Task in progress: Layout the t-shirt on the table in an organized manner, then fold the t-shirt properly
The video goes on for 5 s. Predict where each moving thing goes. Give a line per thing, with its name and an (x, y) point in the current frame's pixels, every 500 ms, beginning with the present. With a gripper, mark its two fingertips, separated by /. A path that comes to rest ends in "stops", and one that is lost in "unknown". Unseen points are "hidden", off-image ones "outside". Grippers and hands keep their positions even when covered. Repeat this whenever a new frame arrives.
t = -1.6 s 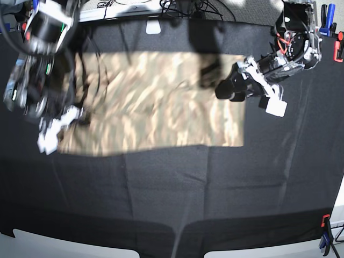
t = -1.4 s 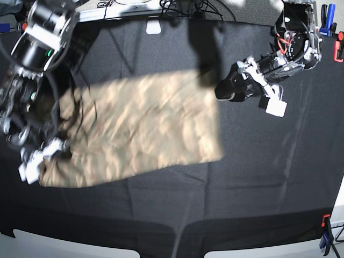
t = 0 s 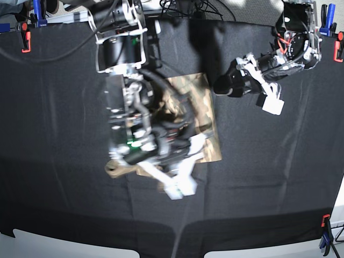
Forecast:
robot's right gripper: (205, 152)/(194, 158) (243, 142)/(233, 151) (139, 193)/(126, 196) (141, 166)/(131, 167) (155, 168)/(150, 169) (164, 170)/(164, 170) (181, 169)/(181, 170) (159, 175)/(149, 180) (159, 175)/(149, 179) (160, 172)/(150, 175) (160, 170)/(159, 170)

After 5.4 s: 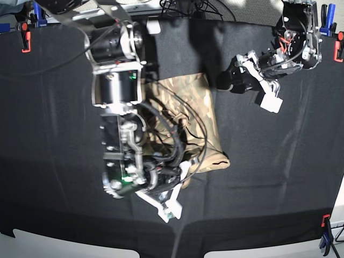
camouflage t-shirt: (175, 128) (176, 127) (177, 127) (176, 126) (176, 126) (176, 126) (176, 126) (175, 123) (179, 109) (185, 97) (192, 84)
robot's left gripper: (229, 90)/(217, 84) (241, 100)/(229, 93) (253, 100)/(241, 94) (253, 100)/(241, 94) (255, 110)/(242, 104) (239, 155)/(225, 145) (167, 105)/(154, 90) (194, 112)/(178, 101) (227, 111)/(210, 100) (237, 118)/(221, 106) (243, 141)/(227, 130)
robot's right gripper: (184, 176)/(184, 176) (228, 121)/(228, 122) (216, 89)/(216, 90) (220, 81)/(220, 81) (237, 92)/(230, 105) (193, 193)/(182, 201) (182, 179)/(173, 183) (167, 156)/(159, 159) (162, 132)/(153, 137) (158, 100)/(149, 106) (167, 67)/(158, 73)

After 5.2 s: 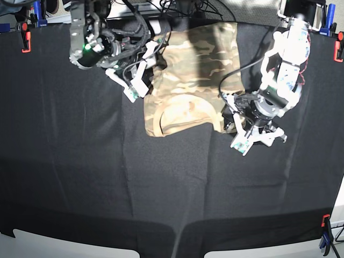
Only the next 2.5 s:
robot's left gripper: (244, 141)/(227, 129) (262, 158)/(242, 150) (255, 135)/(234, 126) (304, 85)/(283, 77) outside outside
robot's right gripper: (171, 65)/(162, 71) (154, 77)/(144, 83) (95, 84)/(84, 89) (81, 25)/(70, 32) outside outside

